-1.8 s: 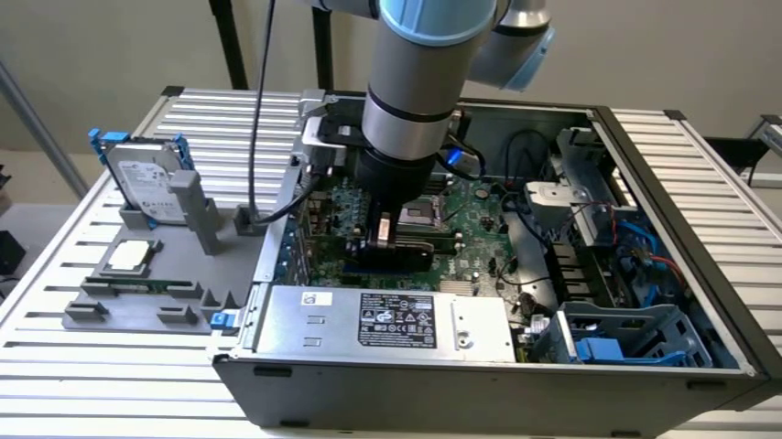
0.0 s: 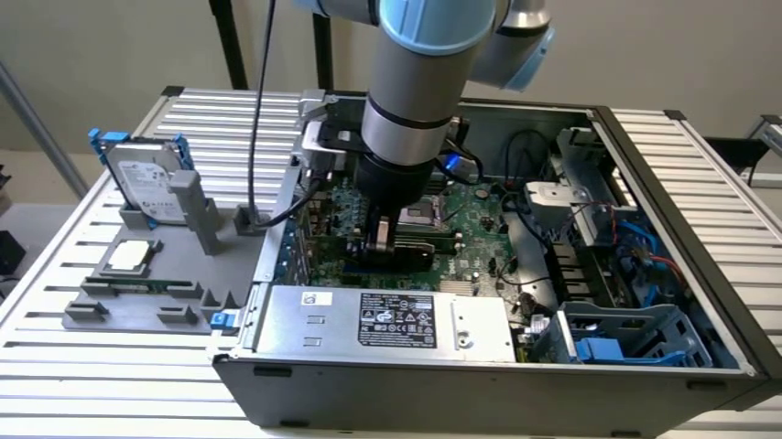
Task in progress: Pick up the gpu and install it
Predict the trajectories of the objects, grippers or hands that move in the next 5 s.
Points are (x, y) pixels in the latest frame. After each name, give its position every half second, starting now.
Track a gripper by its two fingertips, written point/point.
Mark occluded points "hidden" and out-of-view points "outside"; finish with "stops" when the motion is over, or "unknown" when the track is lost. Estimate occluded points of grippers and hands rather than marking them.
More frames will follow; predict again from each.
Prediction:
gripper: (371, 243)/(370, 261) (372, 236)/(370, 256) (372, 225)/(370, 245) (372, 223)/(371, 235) (372, 226)/(372, 227) (371, 230)/(371, 231) (372, 235)/(372, 236) (372, 238)/(372, 238) (372, 240)/(372, 240) (372, 236)/(372, 236) (368, 228)/(368, 229)

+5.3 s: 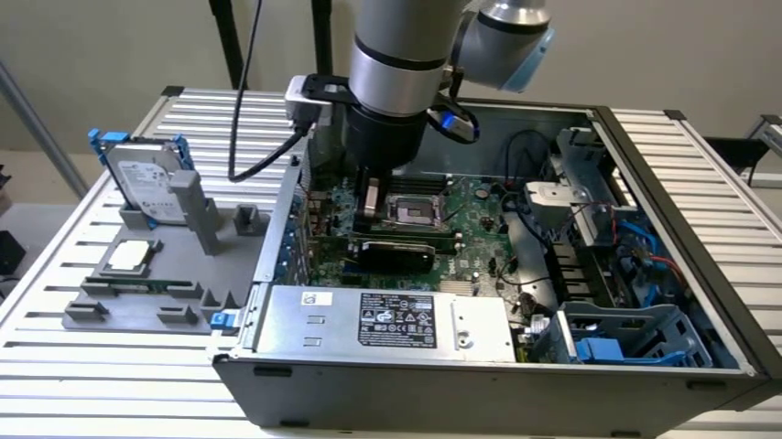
gripper: (360, 228)/(360, 228) (345, 226)/(345, 227) (330, 224)/(330, 224) (320, 223)/(320, 223) (316, 224)/(316, 225) (313, 225)/(313, 225) stops

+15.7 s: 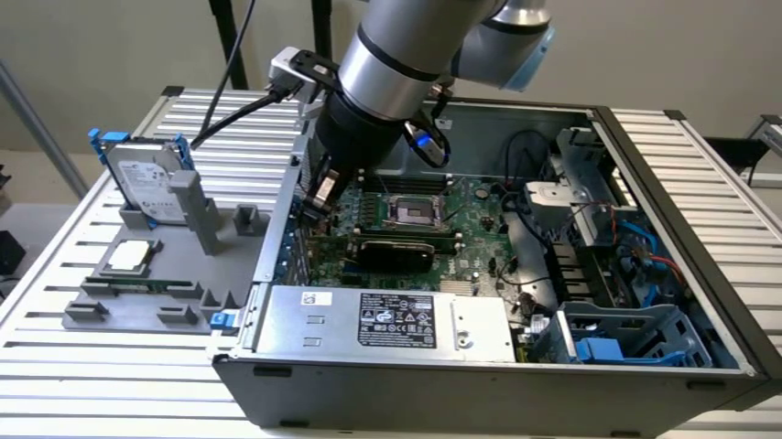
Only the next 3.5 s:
gripper: (308, 222)/(308, 222) (308, 226)/(308, 226) (309, 228)/(309, 228) (312, 224)/(312, 225) (321, 217)/(321, 218) (329, 218)/(329, 218) (343, 221)/(343, 222) (357, 224)/(357, 225)

